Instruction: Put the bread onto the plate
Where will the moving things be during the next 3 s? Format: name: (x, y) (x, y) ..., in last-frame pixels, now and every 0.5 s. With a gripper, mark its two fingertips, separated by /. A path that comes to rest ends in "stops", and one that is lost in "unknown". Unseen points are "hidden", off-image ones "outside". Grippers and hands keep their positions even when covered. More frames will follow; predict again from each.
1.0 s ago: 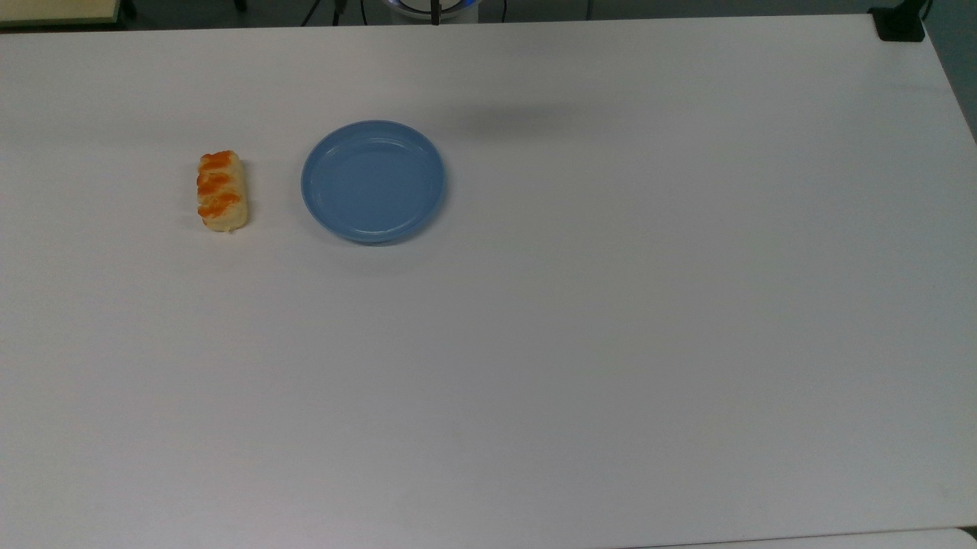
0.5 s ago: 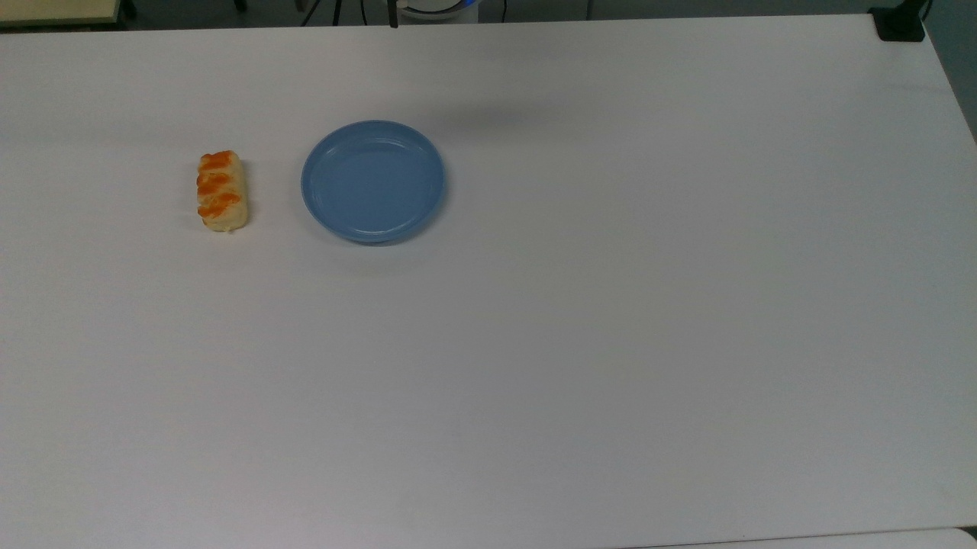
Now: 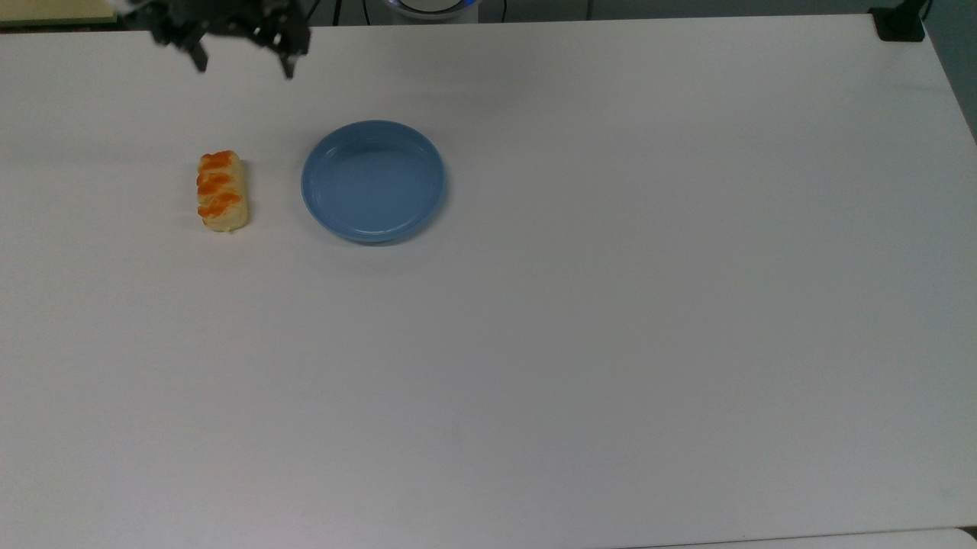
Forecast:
golden bread roll: (223, 191) (223, 191) (223, 191) (243, 182) (289, 164) (375, 179) (383, 183)
gripper: (209, 67)/(287, 73) (169, 153)/(236, 155) (188, 177)/(251, 176) (212, 188)/(232, 188) (281, 162)/(301, 160) (365, 177)/(388, 175) (347, 179)/(410, 175)

